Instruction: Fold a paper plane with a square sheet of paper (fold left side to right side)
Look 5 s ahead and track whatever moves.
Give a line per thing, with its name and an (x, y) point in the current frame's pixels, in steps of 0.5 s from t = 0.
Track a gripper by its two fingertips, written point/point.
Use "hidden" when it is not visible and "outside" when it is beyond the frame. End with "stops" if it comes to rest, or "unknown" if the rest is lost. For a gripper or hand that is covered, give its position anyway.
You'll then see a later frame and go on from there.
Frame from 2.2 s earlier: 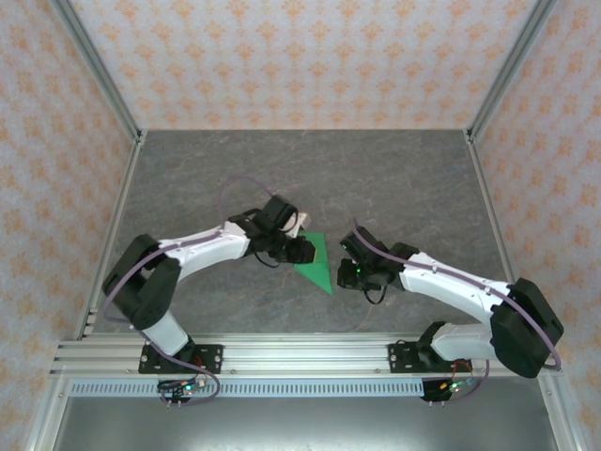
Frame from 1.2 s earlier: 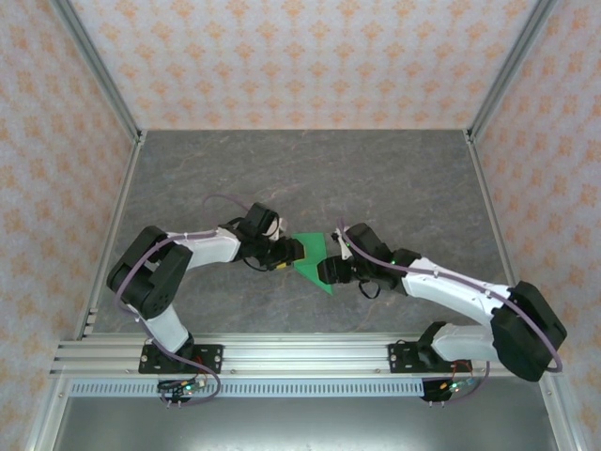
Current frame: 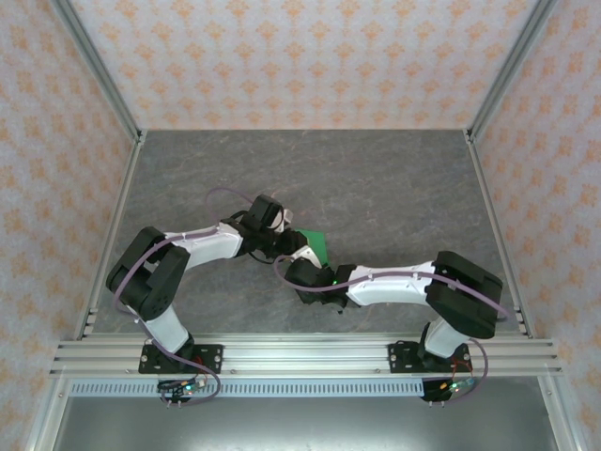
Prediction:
robot's left gripper: (300, 254)/(308, 250) (300, 254)/(308, 251) (296, 256)/(305, 252) (288, 245)/(302, 240) (300, 262)/(305, 260) stops
robot's right gripper: (303, 284)/(319, 274) (312, 279)/(319, 274) (314, 274)/(315, 274) (322, 274)/(322, 274) (321, 273)/(322, 273) (321, 274)/(326, 272) (325, 277)/(333, 273) (329, 277)/(331, 276) (328, 276)/(329, 276) (324, 277)/(325, 277) (322, 278)/(323, 278)

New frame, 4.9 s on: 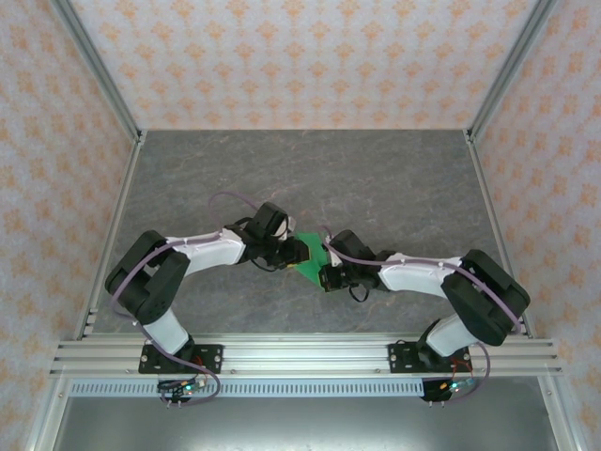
robot's left gripper: (301, 261)/(309, 259) (305, 260)/(313, 257) (305, 261)/(313, 258) (305, 261)/(313, 258) (305, 261)/(313, 258) (305, 261)/(313, 258) (305, 261)/(313, 258) (305, 261)/(313, 258) (305, 261)/(313, 258) (312, 248)/(317, 246) (315, 251)/(319, 250)
robot's right gripper: (322, 279)/(323, 278) (321, 278)/(322, 278) (319, 278)/(322, 278) (323, 255)/(332, 256) (320, 260)/(326, 262) (319, 259)/(322, 261) (321, 260)/(321, 260) stops

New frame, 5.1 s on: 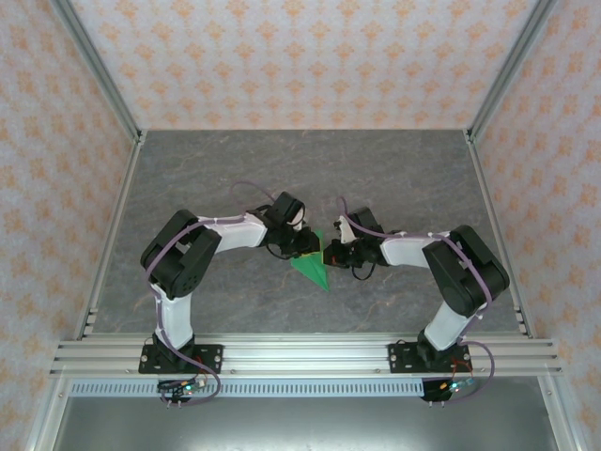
robot's left gripper: (314, 252)/(319, 251) (313, 255)/(318, 253) (314, 255)/(317, 253) (314, 255)/(317, 253) (314, 255)/(317, 253) (314, 255)/(317, 253) (315, 257)/(319, 255) (315, 257)/(319, 255) (315, 257)/(319, 255) (318, 253)/(322, 252) (321, 270)/(324, 270)
robot's right gripper: (324, 261)/(324, 261) (324, 260)/(325, 261) (319, 264)/(323, 265) (316, 279)/(319, 279) (318, 281)/(321, 282) (319, 284)/(322, 285) (327, 293)/(328, 294) (331, 287)/(332, 287) stops

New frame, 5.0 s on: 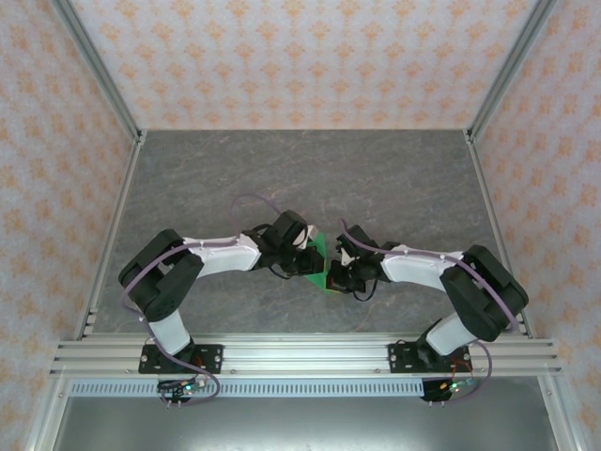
robot's left gripper: (321, 270)/(324, 270) (320, 274)/(322, 274) (316, 269)/(318, 268) (306, 253)/(308, 252) (308, 252)/(311, 252) (316, 258)/(318, 258) (311, 254)/(313, 254) (309, 245)/(311, 245) (301, 233)/(303, 232) (284, 219)/(289, 217) (286, 241)/(295, 237)
robot's right gripper: (330, 288)/(330, 288) (330, 288)/(331, 288) (331, 289)/(331, 289) (331, 289)/(331, 289) (331, 290)/(331, 290) (331, 290)/(331, 290) (331, 291)/(332, 291) (331, 291)/(332, 291) (331, 291)/(332, 291) (330, 287)/(331, 287) (332, 260)/(353, 263)

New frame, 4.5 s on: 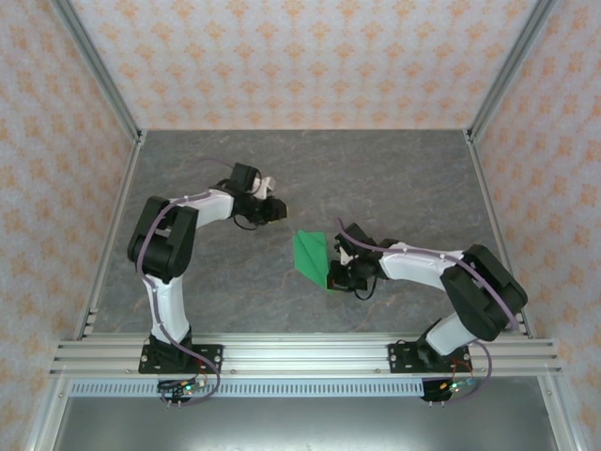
green folded paper: (312, 258) (314, 259) (316, 259) (317, 259) (319, 229) (316, 224) (320, 224) (327, 230) (333, 237) (323, 248) (319, 260)
robot's left gripper: (283, 218)/(288, 216) (287, 241)/(295, 238) (303, 247)/(312, 244) (314, 242)/(318, 240) (314, 209)/(316, 208) (313, 200)/(314, 200) (317, 200)/(317, 199) (297, 209)/(309, 206) (245, 215)/(265, 215) (211, 218)/(236, 217) (211, 222)/(237, 221)
robot's right gripper: (330, 287)/(332, 287) (332, 260)/(353, 262) (336, 258)/(356, 261) (334, 256)/(362, 263) (338, 241)/(351, 250) (327, 237)/(333, 243) (321, 231)/(324, 234) (325, 237)/(326, 237) (331, 247)/(331, 247) (331, 247)/(332, 246) (317, 272)/(327, 258)

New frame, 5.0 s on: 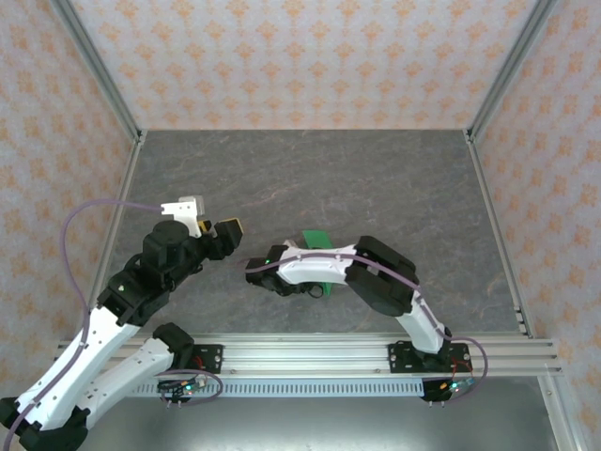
green folded paper: (319, 260) (320, 263) (320, 264) (317, 262) (310, 259) (309, 256) (309, 257) (310, 262) (312, 264) (306, 261) (304, 261)
robot's left gripper: (211, 222)/(237, 221) (246, 234)/(268, 231) (289, 252)/(306, 248) (307, 249)/(316, 246) (305, 242)/(305, 242) (300, 238)/(300, 238) (301, 239)/(301, 239) (302, 245)/(302, 245) (293, 243)/(306, 244) (289, 260)/(304, 269) (297, 277)/(314, 287)
robot's right gripper: (317, 272)/(327, 257) (305, 264)/(338, 248) (342, 242)/(369, 248) (345, 244)/(371, 250) (340, 243)/(362, 249) (325, 246)/(334, 249) (315, 247)/(319, 247) (320, 254)/(321, 254) (325, 257)/(326, 257) (319, 252)/(319, 252) (317, 255)/(318, 255)

